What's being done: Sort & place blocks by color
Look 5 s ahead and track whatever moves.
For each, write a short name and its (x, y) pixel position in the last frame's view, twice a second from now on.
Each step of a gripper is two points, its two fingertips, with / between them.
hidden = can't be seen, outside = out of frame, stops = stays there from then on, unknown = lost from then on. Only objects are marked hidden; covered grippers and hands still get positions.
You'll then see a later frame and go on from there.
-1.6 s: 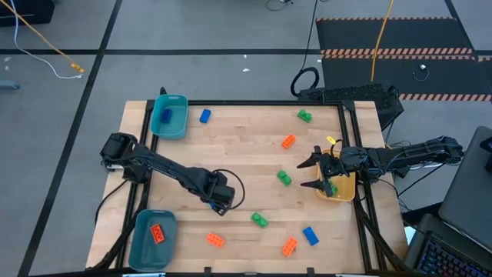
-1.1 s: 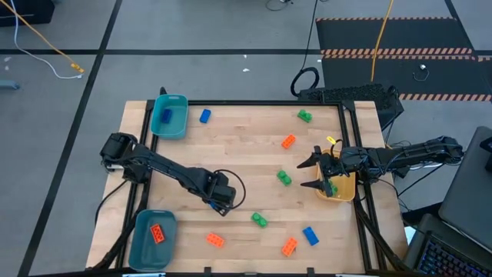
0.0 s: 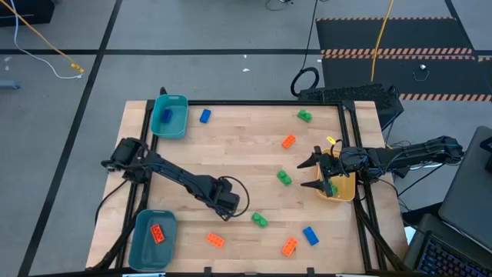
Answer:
robot's left gripper: (214, 199)/(222, 208) (217, 199)/(221, 204) (217, 199)/(222, 203) (217, 192)/(221, 196) (217, 152)/(223, 156) (180, 120)/(187, 121) (171, 112)/(180, 113) (199, 117)/(207, 120) (232, 154)/(238, 160) (260, 155)/(266, 163) (266, 148)/(270, 156)
robot's right gripper: (301, 184)/(298, 168) (301, 184)/(298, 168) (300, 184)/(298, 168) (300, 183)/(297, 167) (300, 183)/(297, 167) (300, 183)/(297, 167) (300, 182)/(297, 166) (300, 182)/(297, 166) (299, 183)/(298, 168) (287, 176)/(289, 161) (284, 176)/(288, 162)

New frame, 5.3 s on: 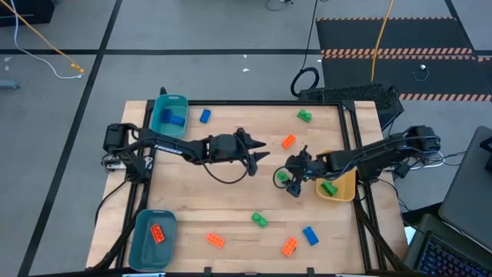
green block: (284, 178) (284, 178) (291, 173) (310, 162) (327, 171) (332, 177) (331, 178) (332, 178) (331, 175) (328, 175) (327, 175)
robot's left gripper: (266, 145)/(269, 153) (265, 135)/(268, 143) (265, 147)/(267, 156) (263, 162)/(264, 171) (260, 174)/(262, 183) stops
robot's right gripper: (281, 182)/(287, 169) (280, 183)/(285, 173) (284, 179)/(286, 174) (313, 163)/(317, 159) (328, 170)/(335, 165) (321, 171)/(331, 164) (297, 180)/(303, 172) (311, 191)/(317, 183) (297, 167)/(302, 158) (293, 127)/(301, 119) (301, 118)/(309, 110)

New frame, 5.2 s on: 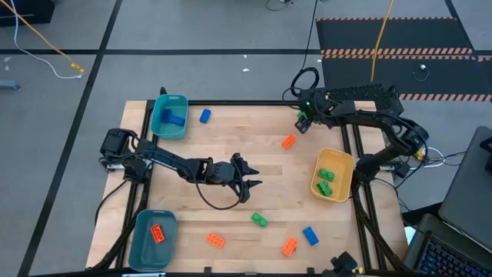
green block: (304, 116) (304, 116) (304, 116) (301, 124) (311, 155) (324, 162) (328, 165) stops
robot's left gripper: (260, 173)/(262, 182) (259, 174)/(261, 182) (259, 174)/(261, 183) (259, 174)/(261, 183) (259, 174)/(261, 183) (259, 174)/(261, 182) (259, 174)/(261, 182) (259, 174)/(261, 182) (260, 176)/(262, 185) (264, 181)/(264, 191) (263, 181)/(264, 191)
robot's right gripper: (302, 117)/(310, 110) (303, 119)/(310, 112) (305, 120)/(308, 117) (303, 126)/(306, 123) (316, 156)/(319, 153) (336, 168)/(339, 165) (332, 170)/(338, 164) (302, 158)/(306, 150) (282, 156)/(284, 146) (279, 147)/(281, 137) (284, 145)/(284, 136)

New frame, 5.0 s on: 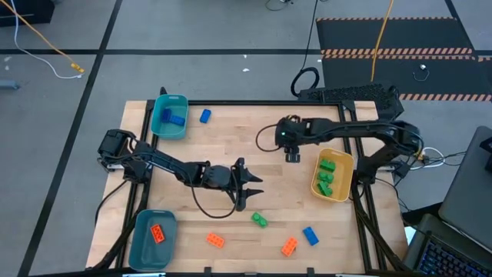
orange block: hidden hidden (288, 145) (286, 159) (287, 161) (287, 161) (286, 161) (283, 162) (273, 162) (267, 166) (266, 168)
robot's left gripper: (263, 181)/(264, 191) (262, 181)/(263, 191) (262, 182)/(263, 191) (262, 182)/(263, 191) (261, 179)/(263, 189) (261, 179)/(263, 189) (262, 179)/(263, 188) (262, 179)/(264, 188) (261, 173)/(263, 183) (261, 168)/(263, 178) (260, 164)/(264, 179)
robot's right gripper: (284, 145)/(284, 136) (286, 143)/(286, 134) (290, 147)/(292, 139) (285, 160)/(288, 153) (285, 159)/(285, 150) (289, 164)/(288, 155) (290, 164)/(290, 155) (288, 166)/(288, 160) (277, 165)/(277, 158) (269, 170)/(268, 163) (268, 173)/(267, 166)

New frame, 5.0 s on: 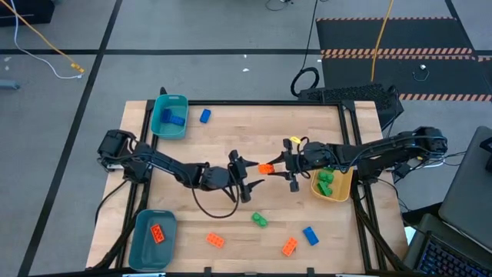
orange block: (266, 168) (262, 170) (262, 169) (262, 169) (261, 166) (249, 178) (243, 194) (241, 204) (232, 214) (194, 234) (157, 243)
robot's left gripper: (260, 164)/(264, 179) (261, 159)/(267, 178) (262, 162)/(266, 175) (262, 166)/(264, 173) (261, 164)/(264, 171) (248, 171)/(250, 178) (244, 197)/(245, 204) (242, 201)/(243, 208) (239, 209)/(239, 215) (202, 237)/(203, 242) (146, 234)/(152, 238)
robot's right gripper: (268, 173)/(267, 166) (263, 173)/(262, 166) (264, 173)/(263, 166) (263, 173)/(263, 166) (264, 177)/(263, 163) (268, 176)/(267, 162) (272, 169)/(272, 156) (273, 163)/(275, 150) stops

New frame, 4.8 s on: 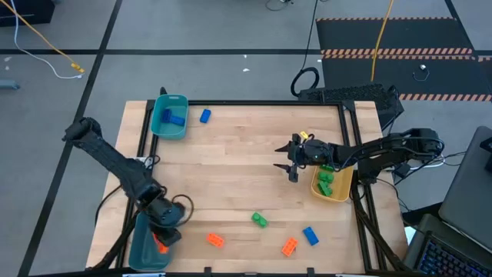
orange block: (161, 244) (151, 242) (148, 241) stops
robot's left gripper: (164, 241)/(167, 246) (141, 233)/(150, 240) (159, 230)/(166, 236) (207, 213)/(209, 219) (233, 221)/(231, 228) (213, 222)/(213, 229) (210, 226)/(209, 232) (215, 224)/(211, 240) (217, 231)/(211, 246) (221, 230)/(214, 244) (219, 231)/(214, 240)

